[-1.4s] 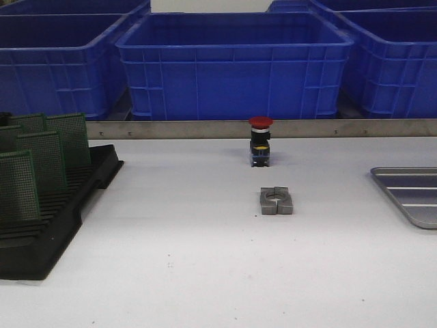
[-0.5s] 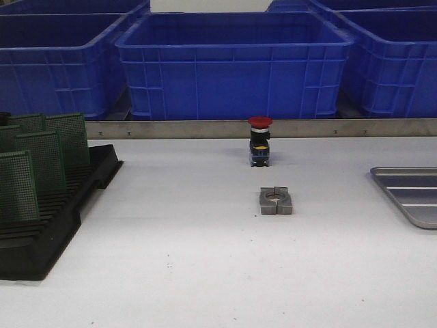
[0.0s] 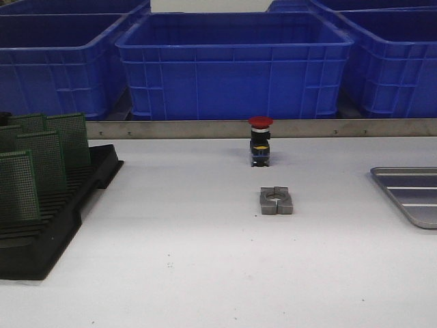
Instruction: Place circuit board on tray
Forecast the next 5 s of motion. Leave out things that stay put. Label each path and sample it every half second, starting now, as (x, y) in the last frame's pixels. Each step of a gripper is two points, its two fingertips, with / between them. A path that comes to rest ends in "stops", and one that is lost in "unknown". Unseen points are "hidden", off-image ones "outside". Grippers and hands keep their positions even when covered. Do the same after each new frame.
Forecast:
green perforated circuit board: hidden hidden hidden hidden hidden hidden (1, 174) (46, 100) (147, 40) (210, 35) (237, 40)
robot's left gripper: outside outside outside outside outside outside outside outside (137, 41)/(137, 42) (256, 73)/(256, 73) (272, 73)/(272, 73)

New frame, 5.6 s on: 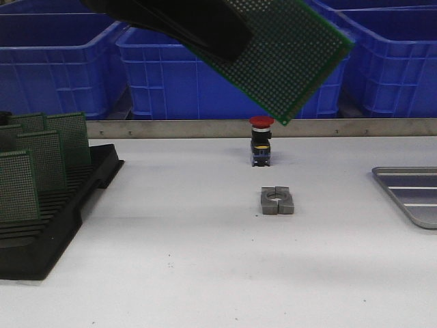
green perforated circuit board: (269, 46) (270, 46) (270, 46) (269, 46) (273, 45) (324, 61) hidden (419, 156) (421, 176) (423, 193) (423, 193)
green perforated circuit board: (12, 187) (12, 187) (12, 187) (12, 187) (12, 187) (12, 187) (12, 187) (12, 187) (12, 187) (12, 187) (20, 176)
robot's left gripper: (272, 73)/(272, 73) (272, 72)/(272, 72) (272, 72)/(272, 72) (272, 72)/(272, 72) (270, 69)/(275, 73) (198, 14)/(202, 9) (193, 10)/(198, 4) (193, 10)/(198, 4) (191, 12)/(195, 6) (57, 89)/(37, 114) (22, 144)/outside
robot's right gripper: outside (435, 26)/outside (343, 31)/(353, 39) (277, 46)/(289, 52) (279, 45)/(279, 46) (334, 63)/(335, 63) outside (424, 160)/(428, 161) (418, 157)/outside (414, 147)/outside (412, 147)/outside

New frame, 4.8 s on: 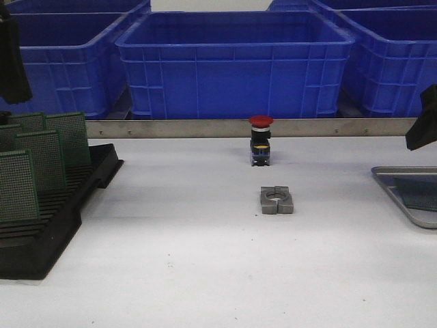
green perforated circuit board: (12, 187) (31, 158) (50, 129) (69, 100) (138, 90) (170, 85) (172, 83) (168, 84) (228, 111) (304, 144) (395, 151)
robot's left gripper: (13, 118)/outside (34, 167)/(13, 195) (19, 194)/(17, 196) (83, 97)/(82, 98) (171, 76)/(171, 77) (187, 76)/(187, 76) (190, 73)/(190, 74) (188, 76)/(188, 77) (188, 69)/(184, 84) (180, 74)/(175, 91) (181, 73)/(176, 91)
robot's right gripper: (413, 147)/outside (411, 147)/outside (410, 147)/outside (381, 140)/(423, 151) (304, 116)/(322, 111) (225, 137)/(244, 116) (161, 121)/(189, 108) (163, 115)/(164, 114) (181, 133)/(181, 133) (280, 177)/(281, 177) (401, 162)/(401, 162)

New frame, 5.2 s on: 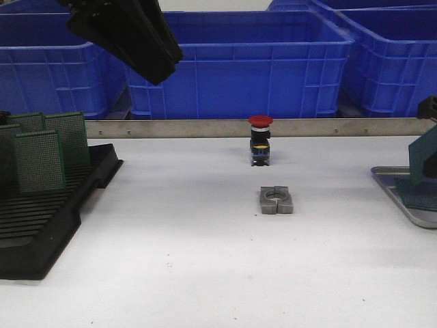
green perforated circuit board: (429, 153) (419, 189) stops
robot's left gripper: (181, 73)/(176, 90) (181, 73)/(177, 90) (165, 87)/(166, 87) outside outside outside stops
robot's right gripper: (424, 175)/(425, 175) (424, 170)/outside outside outside outside outside outside stops

